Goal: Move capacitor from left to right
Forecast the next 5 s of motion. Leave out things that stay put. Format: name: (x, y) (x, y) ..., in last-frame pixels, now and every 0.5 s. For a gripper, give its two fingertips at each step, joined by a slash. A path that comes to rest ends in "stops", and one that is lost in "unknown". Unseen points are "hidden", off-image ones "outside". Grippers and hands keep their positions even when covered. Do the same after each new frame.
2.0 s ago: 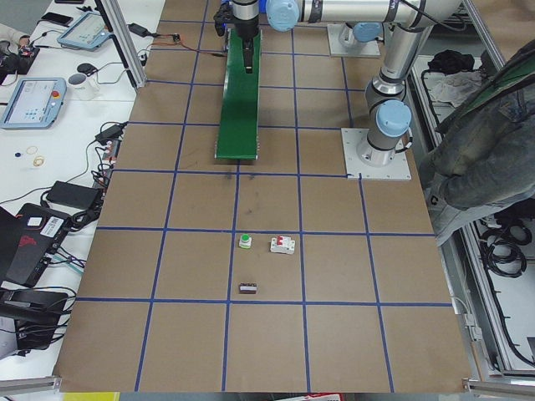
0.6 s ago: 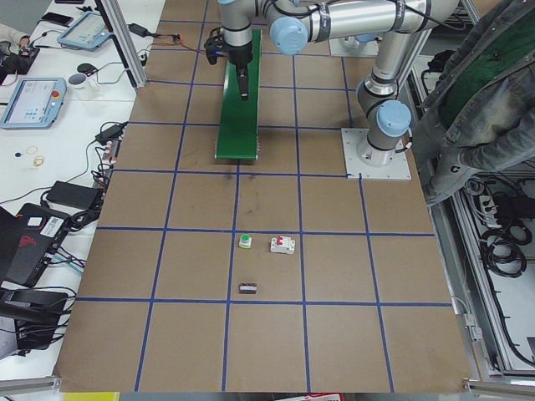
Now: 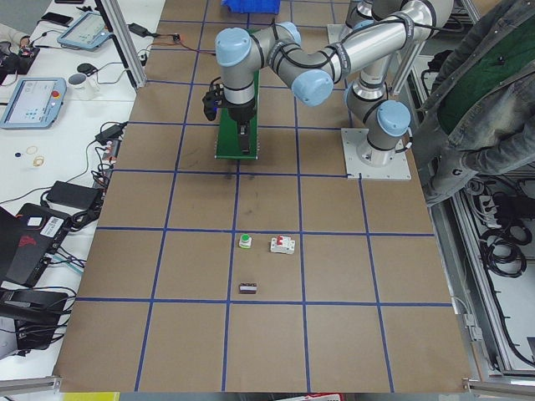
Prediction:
robot's left gripper: (246, 152)/(246, 131) (253, 195)/(254, 172) (252, 232)/(251, 208) (249, 268)/(247, 244) (243, 279)/(243, 255) (242, 284)/(245, 260) (246, 290)/(249, 266) (250, 297)/(252, 272) (253, 299)/(254, 274) (253, 300)/(254, 276) (252, 299)/(253, 279)

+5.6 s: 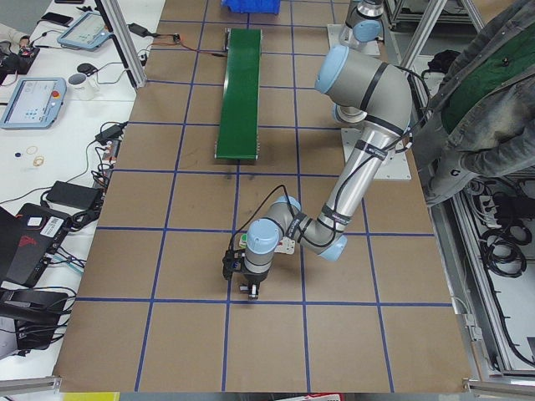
dark cylindrical capacitor: (247, 288) (244, 279) (240, 269) (233, 216) (225, 163) (223, 133) (224, 125) (226, 127) stops
robot's left gripper: (252, 298)/(253, 282) (252, 295)/(252, 286) (244, 273)/(244, 264) (237, 206)/(236, 198) (230, 161)/(230, 155) (227, 135)/(226, 129) (234, 124)/(234, 118) (238, 127)/(239, 121) (232, 135)/(233, 129) (232, 136)/(233, 130) (228, 138)/(231, 126)

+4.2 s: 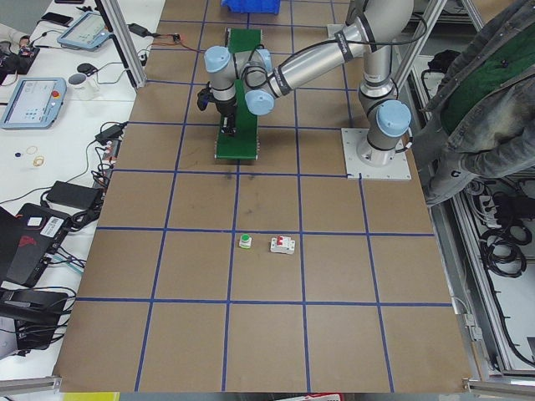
dark cylindrical capacitor: (228, 130) (228, 131) (229, 126) (230, 119) (231, 112) (231, 105) (232, 99) (232, 93) (233, 87) (234, 81) (234, 76)
robot's left gripper: (232, 136)/(233, 130) (231, 136)/(233, 130) (228, 137)/(231, 121) (219, 107)/(222, 89) (215, 97)/(219, 79) (218, 99)/(221, 83) (224, 95)/(228, 78) (227, 89)/(231, 71) stops
robot's right gripper: outside outside outside outside outside outside outside (240, 6)/outside (237, 18)/(238, 9) (237, 27)/(238, 20) (237, 30)/(239, 24)

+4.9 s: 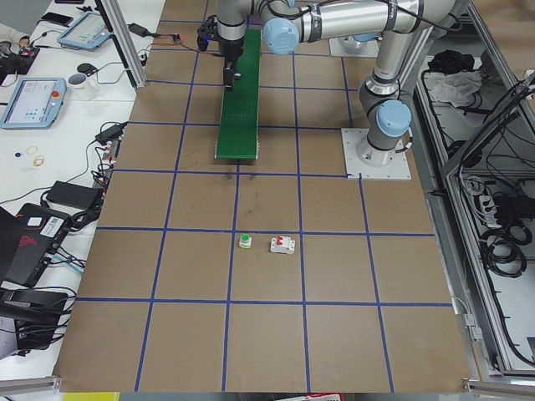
robot's right gripper: (237, 30)/(239, 23) (238, 32)/(240, 27) (239, 30)/(242, 26) (239, 31)/(242, 27) (238, 33)/(241, 29) (238, 35)/(241, 31) (238, 36)/(241, 32) (239, 38)/(242, 34) (240, 39)/(241, 37) (239, 37)/(240, 35) (232, 14)/(233, 11)

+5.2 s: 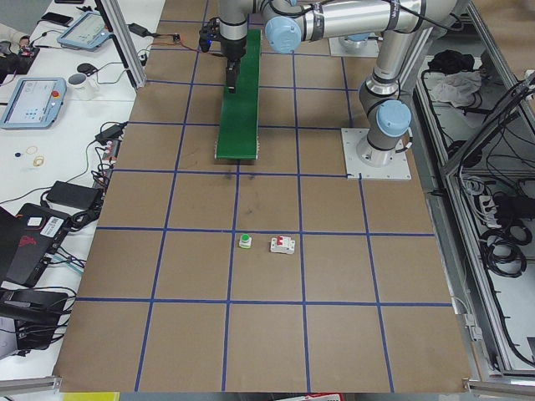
robot's right gripper: (233, 5)/(233, 1) outside outside outside outside outside outside outside outside outside outside

